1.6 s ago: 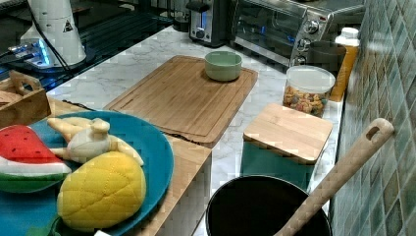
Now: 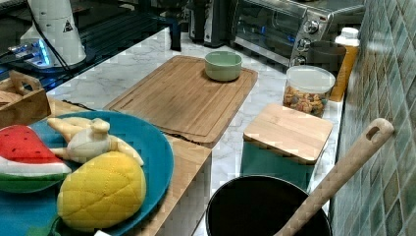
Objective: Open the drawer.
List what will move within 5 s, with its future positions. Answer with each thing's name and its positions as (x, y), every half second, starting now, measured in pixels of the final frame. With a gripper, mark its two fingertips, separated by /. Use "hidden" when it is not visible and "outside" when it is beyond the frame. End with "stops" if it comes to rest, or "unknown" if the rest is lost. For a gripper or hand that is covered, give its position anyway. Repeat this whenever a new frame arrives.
wooden drawer with black handle: (93, 173) (93, 173) (93, 173) (93, 173) (93, 173) (93, 173) (93, 173) (93, 173) (97, 169) (107, 159) (122, 143)
black robot gripper: (176, 51)/(198, 41) (146, 71)/(176, 60) (126, 89)/(159, 78) (121, 105)/(153, 93) (118, 118)/(150, 106) (118, 128)/(150, 116) (119, 136)/(150, 125) (121, 143)/(150, 131) (127, 138)/(159, 126) (141, 123)/(172, 113) (156, 110)/(184, 100)

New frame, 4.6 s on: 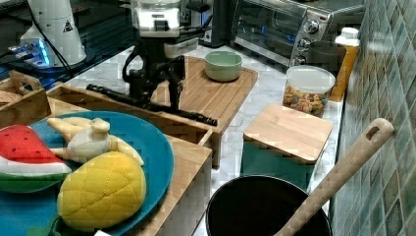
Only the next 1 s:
wooden drawer with black handle: (109, 157) (126, 140) (143, 123)
black robot gripper: (144, 121)/(175, 110) (158, 107)/(186, 98) (172, 94)/(197, 86)

